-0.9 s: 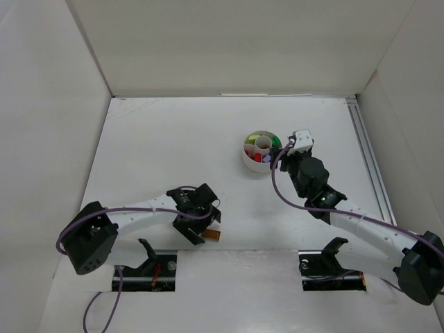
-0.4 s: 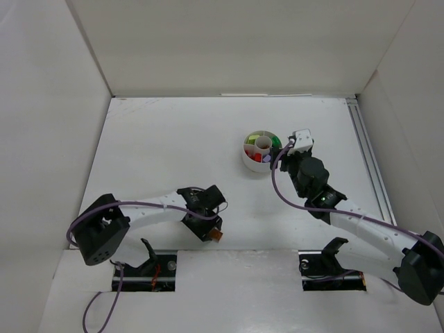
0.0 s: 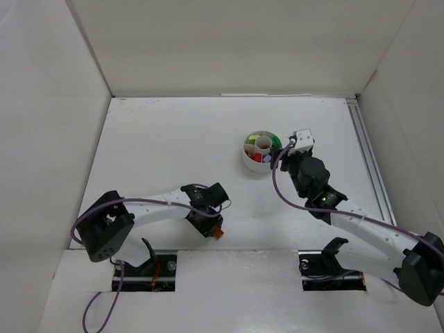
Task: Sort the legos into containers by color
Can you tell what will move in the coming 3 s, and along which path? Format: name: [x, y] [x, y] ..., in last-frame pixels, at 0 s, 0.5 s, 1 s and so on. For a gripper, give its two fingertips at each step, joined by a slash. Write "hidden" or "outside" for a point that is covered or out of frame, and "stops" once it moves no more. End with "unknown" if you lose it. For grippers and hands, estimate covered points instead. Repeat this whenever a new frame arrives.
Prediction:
orange-brown lego brick: [216, 232] hidden hidden hidden hidden hidden [263, 144]
robot's left gripper: [213, 234]/[218, 228] [224, 158]/[231, 153] [234, 129]/[242, 128] [258, 127]/[267, 127] [261, 133]/[269, 134] [256, 134]/[270, 134] [219, 125]/[245, 118]
robot's right gripper: [271, 147]/[292, 142] [290, 140]/[311, 140] [329, 142]/[351, 151] [326, 147]/[348, 155] [326, 146]/[349, 154] [326, 146]/[348, 154] [323, 144]/[349, 153]

